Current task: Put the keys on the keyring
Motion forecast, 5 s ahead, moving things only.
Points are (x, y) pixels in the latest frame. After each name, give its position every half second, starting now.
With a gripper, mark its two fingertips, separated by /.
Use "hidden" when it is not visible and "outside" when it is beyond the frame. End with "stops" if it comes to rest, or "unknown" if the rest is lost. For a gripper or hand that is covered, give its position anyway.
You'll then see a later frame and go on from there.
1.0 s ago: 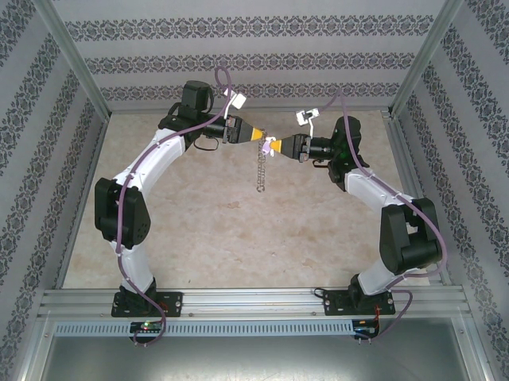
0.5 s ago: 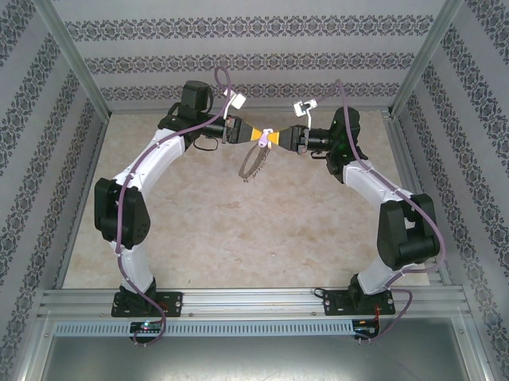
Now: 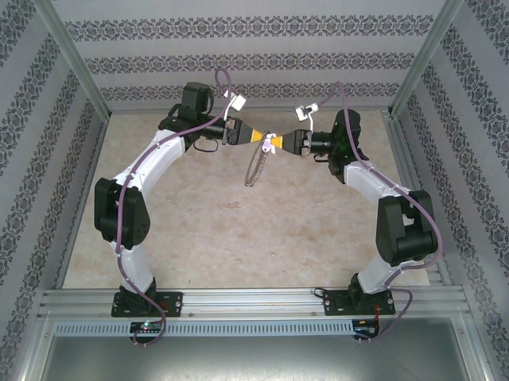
metal ring plate with small keyrings: (256, 160) (264, 165) (261, 163) (263, 159) (267, 152) (254, 148) (237, 152) (228, 156) (228, 164) (232, 168) (235, 170)
key with purple tag: (268, 143) (270, 145) (269, 140) (269, 137) (267, 133) (258, 133) (243, 148) (234, 157) (235, 169) (242, 178) (251, 188)
robot's left gripper: (261, 137)/(261, 137) (262, 138)/(262, 138) (262, 138)/(262, 138) (253, 127)/(255, 128) (228, 112)/(236, 112) (215, 112)/(225, 111) (213, 116)/(222, 114) (213, 119)/(222, 117) stops
robot's right gripper: (273, 141)/(273, 141) (274, 144)/(274, 144) (273, 138)/(273, 138) (275, 133)/(275, 133) (272, 134)/(272, 134) (263, 122)/(263, 122) (244, 132)/(244, 132) (236, 160)/(236, 160) (238, 166)/(238, 166) (245, 176)/(245, 177) (256, 182)/(258, 185)

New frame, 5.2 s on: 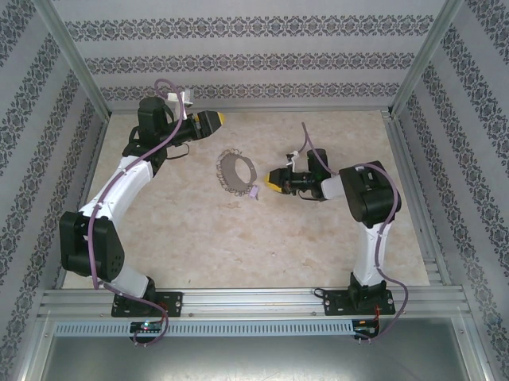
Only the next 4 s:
robot's left gripper: (214, 121)/(223, 118) (214, 120)/(223, 118) (214, 120)/(223, 118) (214, 120)/(223, 118) (213, 121)/(224, 118) (179, 122)/(204, 123) (153, 163)/(182, 164) (149, 182)/(177, 182) (148, 174)/(176, 174)
robot's right gripper: (264, 180)/(266, 183) (250, 174)/(254, 177) (242, 184)/(246, 187) (256, 186)/(261, 189) (267, 168)/(273, 171) (309, 144)/(335, 148) (346, 166)/(374, 174) (340, 172)/(367, 176) (330, 172)/(357, 173)

